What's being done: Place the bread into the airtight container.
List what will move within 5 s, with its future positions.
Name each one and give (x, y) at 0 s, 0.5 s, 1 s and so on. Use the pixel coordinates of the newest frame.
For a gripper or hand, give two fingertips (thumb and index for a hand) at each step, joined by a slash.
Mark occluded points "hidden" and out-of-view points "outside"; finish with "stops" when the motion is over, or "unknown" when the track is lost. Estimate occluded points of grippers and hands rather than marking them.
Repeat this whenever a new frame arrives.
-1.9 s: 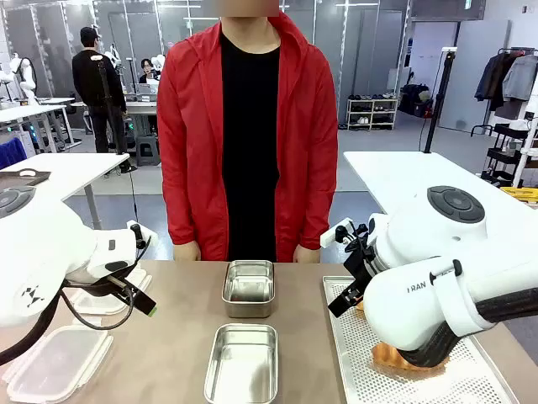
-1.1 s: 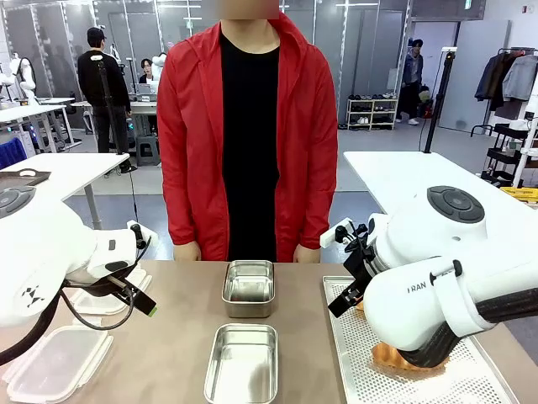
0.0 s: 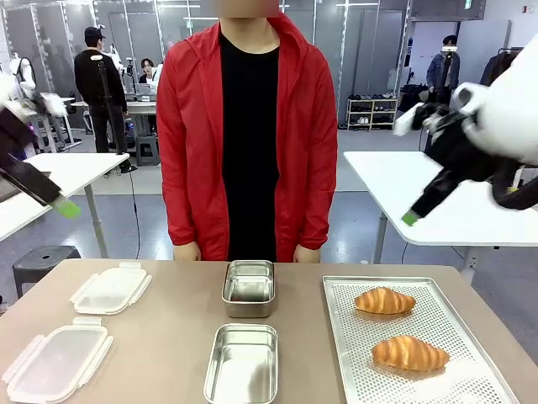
large croissant: (410, 353) (410, 353) (410, 353) (410, 353) (410, 353) (410, 353) (410, 353) (410, 353) (410, 353) (411, 348) (389, 332)
robot's left gripper: (77, 217)/(57, 205) outside outside stops
robot's right gripper: (426, 200)/(405, 221) (472, 199)/(472, 230) (467, 211)/(469, 242) (459, 212)/(467, 246) (423, 249)/(441, 285) (412, 293)/(425, 329) (405, 312)/(416, 347) (406, 325)/(415, 359) (408, 344)/(413, 373) (407, 352)/(409, 366) (411, 333)/(412, 342)

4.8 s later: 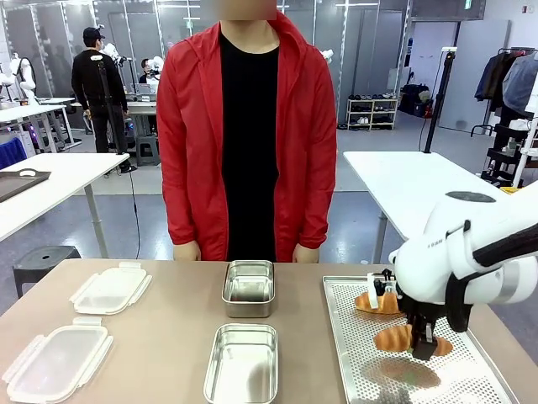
large croissant: (414, 341) (352, 319) (291, 296) (267, 297) (252, 304) (250, 320) (253, 344) (247, 356) (247, 363) (252, 373) (249, 372)
robot's right gripper: (410, 346)/(411, 358) (395, 308)/(395, 316) (299, 297)/(296, 305) (251, 314)/(246, 323) (251, 314)/(246, 322) (254, 324)/(246, 332) (256, 352)/(243, 355) (258, 362)/(235, 363) (267, 360)/(226, 363) (269, 369)/(230, 371) (261, 368)/(235, 370)

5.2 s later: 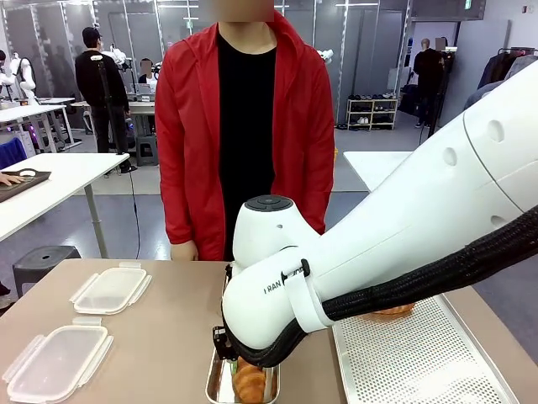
large clear plastic lid: (58, 363) (58, 363) (58, 363) (58, 363) (58, 363) (58, 363) (73, 366) (210, 337) (244, 356) (243, 361) (243, 362)
hand on the left: (196, 263)/(190, 270) (196, 263)/(190, 270) (197, 263)/(191, 270) (205, 259)/(199, 266) (171, 277)/(163, 281) (126, 315)/(108, 320) (122, 331)/(100, 339) (185, 310)/(174, 323) (210, 334)/(196, 348) (213, 346)/(201, 364) (226, 365)/(220, 387)
hand on the right: outside outside outside (299, 261)/(305, 268) (307, 260)/(303, 270) (309, 274)/(298, 285) (300, 303)/(289, 313) (287, 305)/(292, 322) (277, 338)/(291, 360) (274, 346)/(287, 371) (260, 333)/(264, 359)
robot's right gripper: (261, 368)/(235, 370) (261, 366)/(235, 368) (284, 303)/(256, 308) (347, 269)/(323, 274) (439, 255)/(408, 260) (488, 263)/(457, 270) (443, 271)/(415, 281) (511, 248)/(482, 252) outside stops

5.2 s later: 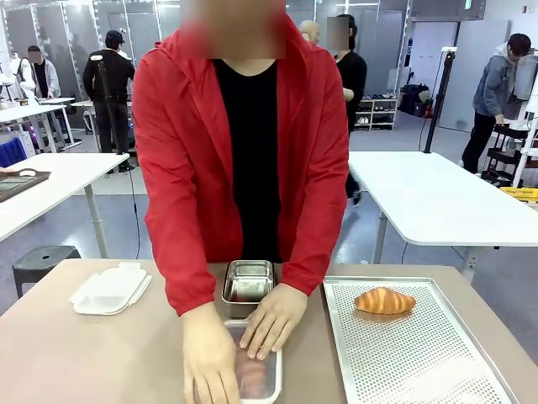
hand on the left: (238, 380)/(235, 402) (238, 377)/(236, 402) (179, 292)/(177, 308) (216, 254)/(215, 262) (221, 250)/(216, 256) (211, 251)/(206, 258) (203, 254)/(199, 261) (202, 259)/(196, 266) stops
hand on the right: (248, 320)/(242, 346) (238, 316)/(242, 348) (365, 241)/(365, 254) (342, 249)/(345, 256) (330, 256)/(334, 263) (316, 261)/(322, 269) (303, 261)/(309, 268) (288, 261)/(293, 268) (296, 260)/(301, 268) stops
robot's right gripper: outside outside outside (472, 218)/(475, 250) (420, 238)/(425, 268) (396, 262)/(405, 291) (394, 268)/(402, 296) (392, 269)/(400, 297) (383, 278)/(390, 304) (378, 291)/(385, 314) (379, 299)/(382, 312)

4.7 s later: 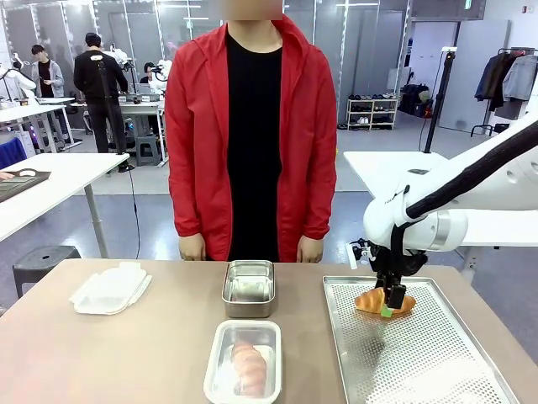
small croissant: (385, 300) (386, 300) (380, 285) (339, 261) (282, 252) (257, 255) (254, 259) (253, 263) (253, 268) (251, 278) (251, 285)
robot's right gripper: (379, 295)/(384, 315) (379, 300)/(383, 311) (382, 287)/(384, 297) (334, 258)/(333, 267) (279, 249)/(273, 257) (254, 256)/(247, 264) (255, 257)/(247, 264) (264, 256)/(251, 261) (259, 267)/(244, 267) (261, 278)/(236, 278) (266, 278)/(235, 279)

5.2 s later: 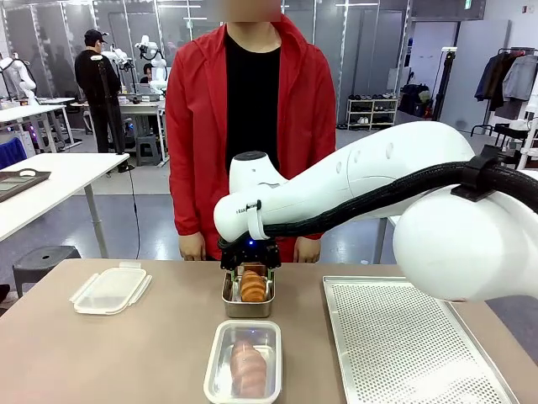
small clear plastic lid: (110, 290) (110, 290) (110, 290) (110, 290) (110, 290) (109, 290) (184, 248) (242, 233) (248, 273) (249, 281) (249, 281)
hand on the left: (205, 258)/(200, 265) (205, 258)/(200, 265) (206, 258)/(200, 265) (206, 258)/(200, 265) (207, 250)/(201, 256) (162, 275)/(150, 276) (183, 244)/(175, 252) (210, 229)/(206, 241) (221, 260)/(211, 270) (228, 269)/(218, 281) (240, 297)/(230, 305)
hand on the right: (295, 260)/(300, 268) (295, 260)/(300, 268) (295, 260)/(300, 268) (294, 260)/(300, 268) (290, 260)/(296, 267) (270, 253)/(272, 261) (268, 232)/(260, 248) (272, 231)/(264, 250) (274, 265)/(284, 279) (274, 272)/(280, 289) (253, 254)/(251, 267)
robot's right gripper: (267, 279)/(235, 279) (267, 278)/(234, 279) (266, 278)/(234, 279) (271, 267)/(238, 267) (306, 220)/(268, 221) (394, 183)/(356, 188) outside/(503, 165) outside stops

